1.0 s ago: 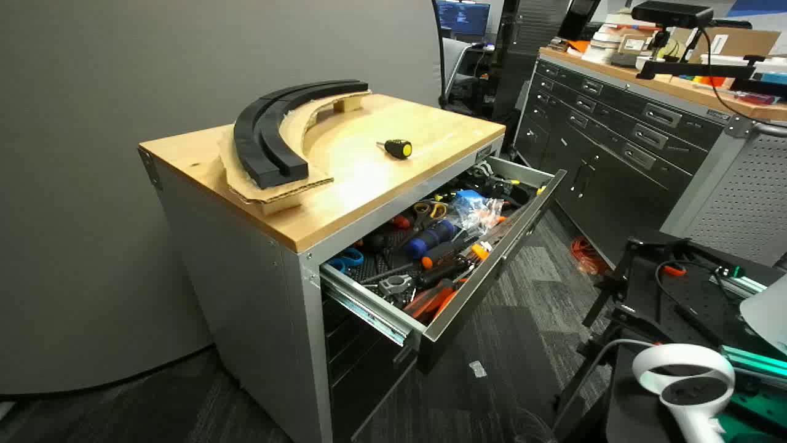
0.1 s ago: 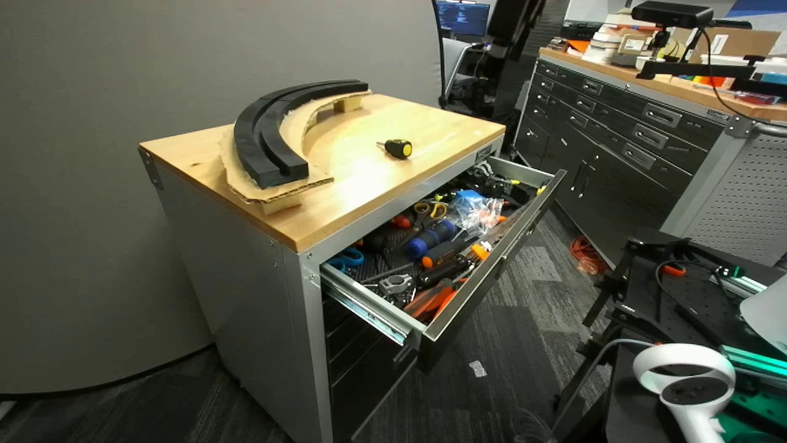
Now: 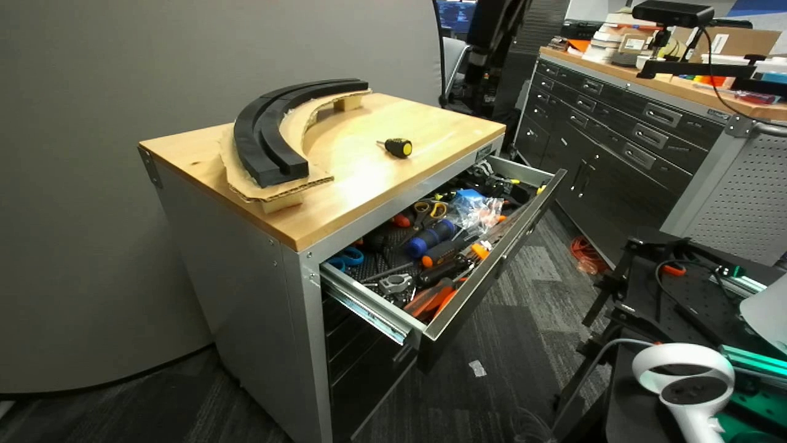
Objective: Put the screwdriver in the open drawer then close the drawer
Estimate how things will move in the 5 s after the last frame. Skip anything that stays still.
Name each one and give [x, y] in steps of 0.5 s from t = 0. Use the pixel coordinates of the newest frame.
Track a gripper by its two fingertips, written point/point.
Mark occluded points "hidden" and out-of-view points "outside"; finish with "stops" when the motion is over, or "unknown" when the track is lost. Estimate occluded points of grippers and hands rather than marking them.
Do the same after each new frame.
stubby black and yellow screwdriver: [396, 148] [396, 148] [396, 148] [396, 148] [422, 175] [449, 205] [474, 230] [475, 230] hidden hidden hidden
black metal tool drawer: [445, 252] [445, 252] [445, 252] [445, 252] [445, 252] [445, 252] [445, 252] [445, 252] [436, 250] [419, 245] [403, 240]
gripper: [494, 66]/[474, 84] [424, 102]/[396, 121] [410, 121]/[381, 141] [407, 140]/[388, 153] [409, 155]/[399, 162] [477, 170]/[469, 178] [513, 194]/[500, 214] [565, 228]/[560, 251] [525, 264]/[520, 270] [467, 255]/[466, 255] [424, 259]/[423, 259]

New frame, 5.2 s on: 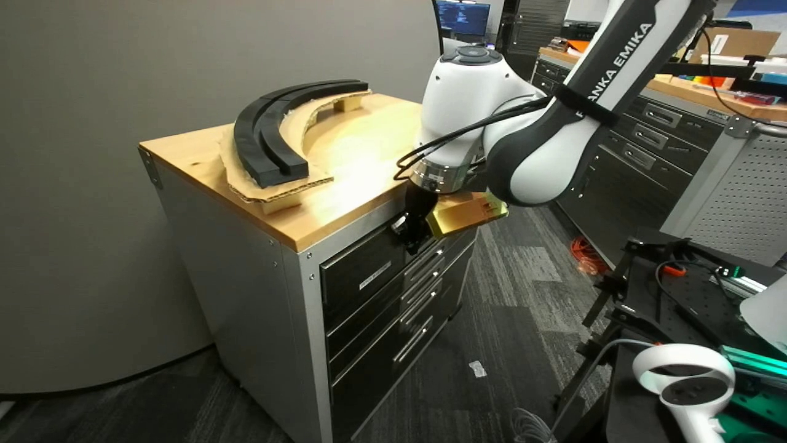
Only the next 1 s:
gripper: [411, 253]/[411, 253] [432, 229]/[417, 242] [486, 140]/[476, 166]

